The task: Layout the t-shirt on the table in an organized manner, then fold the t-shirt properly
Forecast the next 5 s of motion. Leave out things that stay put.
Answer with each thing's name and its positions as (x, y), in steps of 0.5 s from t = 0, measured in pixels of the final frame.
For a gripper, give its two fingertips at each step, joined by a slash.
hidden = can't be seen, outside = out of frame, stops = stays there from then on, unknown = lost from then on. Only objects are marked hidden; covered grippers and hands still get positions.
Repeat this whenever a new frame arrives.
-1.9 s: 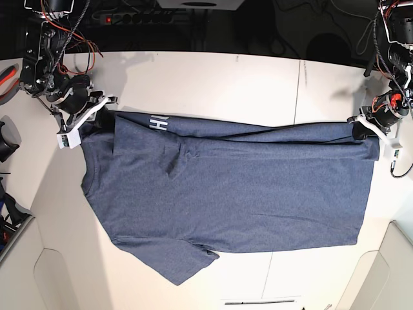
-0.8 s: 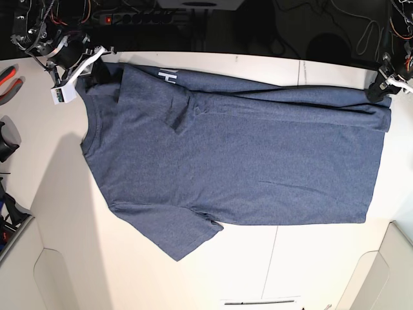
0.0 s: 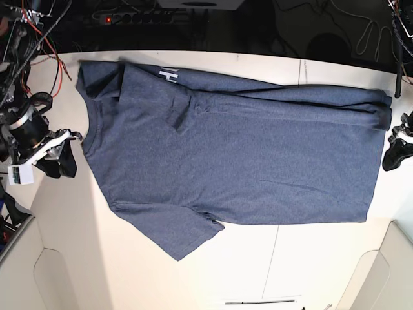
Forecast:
blue t-shirt: (226, 156) (226, 156) (226, 156) (226, 156) (226, 156) (226, 156) (222, 156) (200, 156) stops
robot's left gripper: (388, 166)/(388, 166) (356, 163)/(347, 162) (357, 163)/(347, 161) (376, 198)/(367, 200) (399, 206)/(392, 212) (389, 174)/(383, 180) (380, 176)/(373, 182) (388, 201)/(380, 207) (368, 202)/(360, 207) (353, 190)/(347, 194) (348, 201)/(341, 203)
robot's right gripper: (70, 171)/(58, 172) (85, 212)/(71, 207) (122, 198)/(108, 194) (114, 192)/(114, 192) (114, 191)/(114, 190) (114, 191)/(114, 191) (113, 190)/(112, 190) (77, 186)/(76, 186) (84, 187)/(83, 187) (87, 187)/(87, 187) (92, 186)/(91, 186)

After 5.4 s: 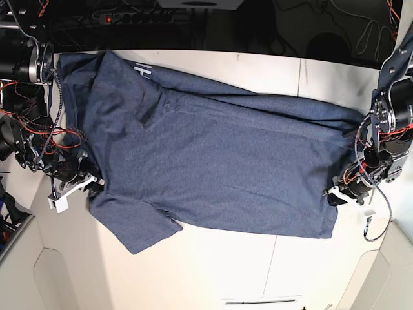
blue t-shirt: (203, 156) (203, 156) (203, 155) (204, 155) (204, 155) (204, 155) (206, 155) (211, 155) (212, 147) (209, 133) (204, 120)
robot's left gripper: (340, 201)/(332, 203) (337, 215)/(329, 217) (341, 207)/(333, 208) (352, 205)/(344, 206) (347, 204)/(339, 203) (345, 198)/(337, 198) (338, 196)/(337, 196) (349, 202)/(348, 202) (359, 191)/(358, 191) (383, 172)/(382, 172) (373, 136)/(372, 135)
robot's right gripper: (100, 184)/(100, 184) (100, 184)/(99, 184) (100, 185)/(99, 184) (101, 185)/(100, 185) (101, 185)/(100, 185) (102, 181)/(101, 181) (101, 181)/(101, 181) (106, 202)/(105, 202) (114, 178)/(113, 179) (74, 170)/(73, 170) (67, 136)/(67, 136)

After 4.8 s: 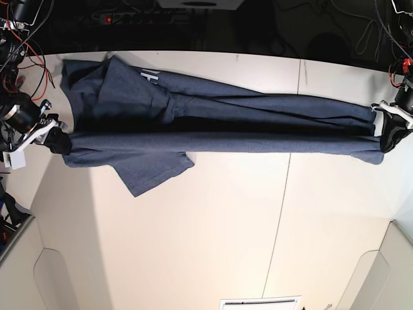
blue t-shirt: (206, 121) (202, 119) (202, 119) (202, 119) (202, 119) (202, 119) (204, 113) stops
robot's left gripper: (385, 152)/(384, 152) (374, 136)/(367, 135) (380, 148)/(373, 149) (382, 156)/(375, 157) (378, 154)/(371, 155) (377, 154)/(370, 155) (377, 154)/(370, 155) (377, 154)/(370, 155) (379, 154)/(372, 155) (396, 137)/(384, 142) (375, 132)/(367, 140)
robot's right gripper: (64, 153)/(63, 152) (73, 126)/(65, 125) (57, 160)/(44, 159) (87, 191)/(77, 189) (149, 166)/(145, 166) (157, 180)/(156, 181) (170, 118)/(169, 118) (216, 108)/(206, 114) (210, 120)/(199, 126) (166, 138)/(156, 141) (167, 137)/(157, 140)

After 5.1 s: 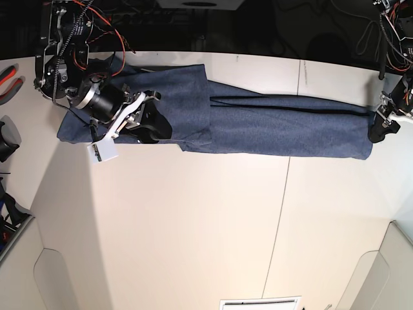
blue t-shirt: (202, 113) (202, 113) (202, 113) (202, 113) (201, 114) (213, 116) (211, 117) (196, 115) (184, 113) stops
robot's left gripper: (381, 130)/(373, 139) (385, 124)/(374, 136) (384, 129)/(377, 142) (373, 125)/(366, 138) (360, 129)/(351, 141) (370, 137)/(369, 138) (364, 157)/(363, 157) (298, 140)/(297, 140) (257, 128)/(256, 128) (248, 123)/(246, 122) (234, 126)/(227, 126)
robot's right gripper: (167, 137)/(157, 140) (167, 137)/(157, 140) (167, 137)/(157, 140) (167, 137)/(157, 140) (167, 137)/(157, 140) (167, 137)/(156, 140) (115, 155)/(105, 156) (67, 165)/(58, 164) stops

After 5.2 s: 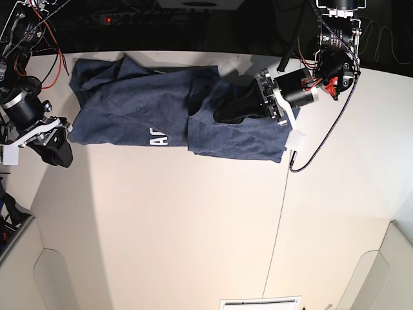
blue t-shirt: (181, 112) (181, 112) (181, 112) (181, 112) (181, 112) (181, 112) (181, 111) (181, 113) (200, 122) (227, 128) (235, 132)
robot's left gripper: (226, 117)/(220, 115) (259, 151)/(253, 148) (272, 154)/(264, 151) (276, 153)/(267, 150) (277, 153)/(268, 150) (277, 153)/(268, 150) (277, 155)/(269, 152) (318, 155)/(317, 155) (284, 123)/(283, 123) (283, 125)/(283, 124) (283, 128)/(282, 128)
robot's right gripper: (67, 165)/(58, 164) (22, 166)/(5, 162) (48, 130)/(38, 120) (95, 113)/(82, 107) (84, 114)/(70, 108) (86, 114)/(73, 106) (82, 107)/(81, 107) (83, 117)/(82, 117) (120, 154)/(120, 153) (234, 161)/(233, 161) (274, 141)/(273, 142)

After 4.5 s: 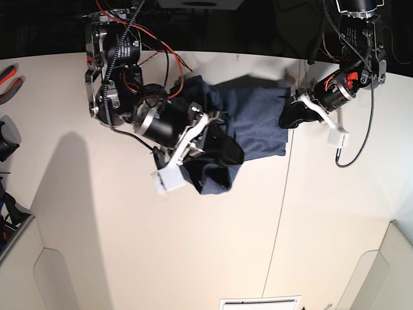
blue t-shirt: (227, 128) (235, 132) (230, 130) (227, 129) (227, 129) (232, 128) (232, 128) (256, 131) (253, 158) (248, 157) (245, 149)
robot's left gripper: (283, 125)/(283, 124) (283, 128)/(282, 128) (324, 163)/(323, 163) (322, 164)/(321, 164) (202, 130)/(201, 129) (246, 120)/(245, 119) (246, 117)/(245, 116) (273, 127)/(272, 126) (266, 150)/(266, 150) (256, 146)/(255, 146) (257, 149)/(256, 149)
robot's right gripper: (234, 161)/(233, 161) (274, 141)/(273, 142) (287, 140)/(271, 150) (207, 211)/(207, 211) (179, 181)/(179, 181) (190, 184)/(190, 184) (181, 206)/(181, 206) (195, 178)/(195, 178) (205, 160)/(205, 160) (203, 221)/(203, 221) (215, 164)/(215, 164)

